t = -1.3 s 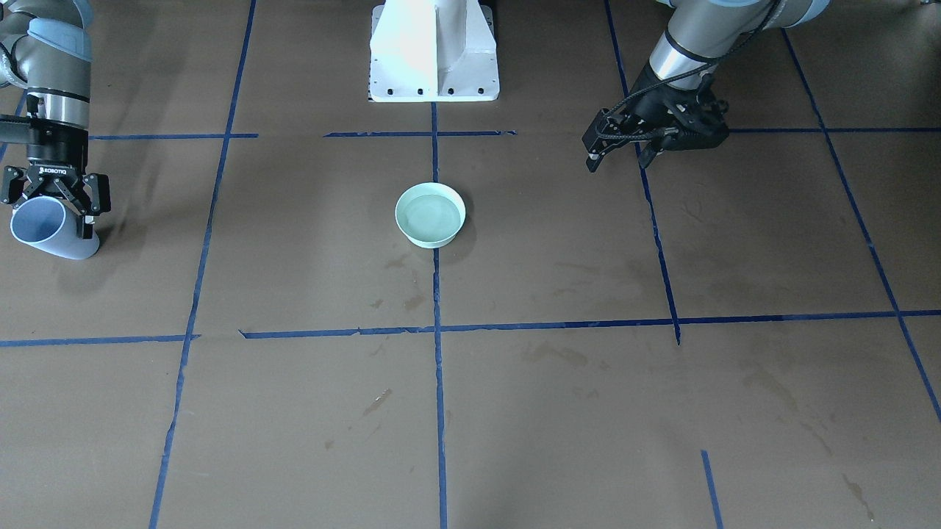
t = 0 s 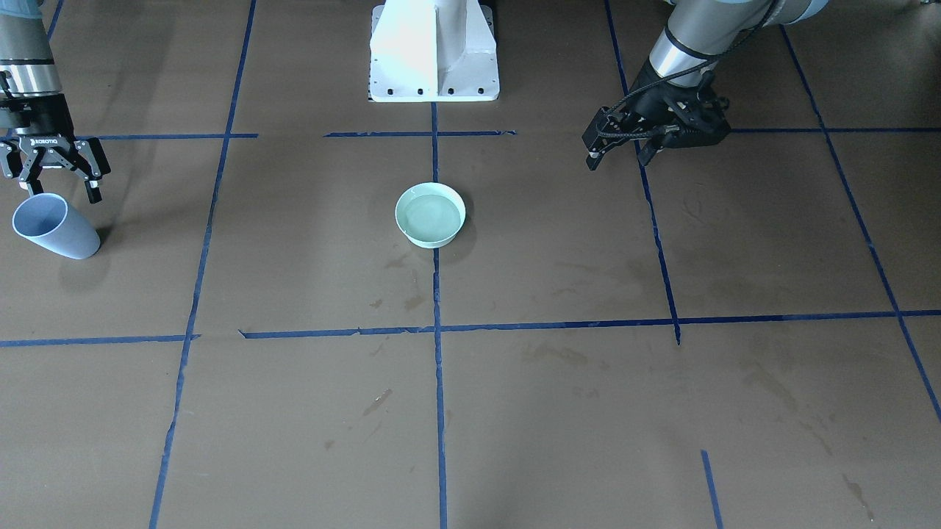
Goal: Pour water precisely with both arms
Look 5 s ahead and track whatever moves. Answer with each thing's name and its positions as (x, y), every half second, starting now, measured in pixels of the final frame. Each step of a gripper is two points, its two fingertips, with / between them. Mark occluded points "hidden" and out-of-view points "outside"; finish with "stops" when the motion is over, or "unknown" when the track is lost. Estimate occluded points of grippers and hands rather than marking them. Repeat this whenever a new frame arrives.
pale green bowl: (431, 215) (431, 215) (431, 215) (431, 215) (431, 215) (429, 213) (427, 212) (469, 210) (538, 207) (605, 207) (669, 215)
robot's left gripper: (638, 163)/(590, 167) (624, 160)/(577, 164) (551, 174)/(504, 177) (507, 188)/(459, 191) (486, 203)/(447, 209) (474, 204)/(451, 208) (458, 206)/(456, 206) (486, 204)/(485, 204) (560, 202)/(559, 202) (633, 207)/(632, 207) (719, 218)/(717, 218)
robot's right gripper: (101, 201)/(50, 202) (106, 171)/(55, 174) (90, 154)/(37, 161) (55, 142)/(1, 153) (17, 142)/outside (9, 144)/outside stops

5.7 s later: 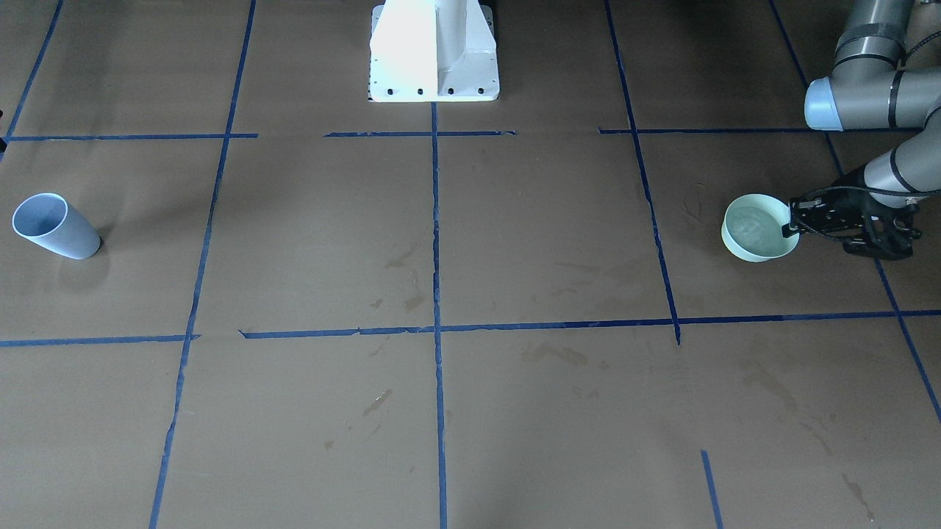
robot's left gripper: (785, 233)/(783, 233) (794, 224)/(792, 224) (795, 222)/(793, 222) (803, 224)/(787, 221) (816, 221)/(783, 214) (886, 195)/(838, 184) outside/(899, 164) outside/(939, 144) outside outside outside/(938, 130)
robot's right gripper: (10, 148)/outside (11, 148)/outside (12, 147)/outside (12, 147)/outside (18, 146)/outside (15, 145)/outside outside outside outside outside outside

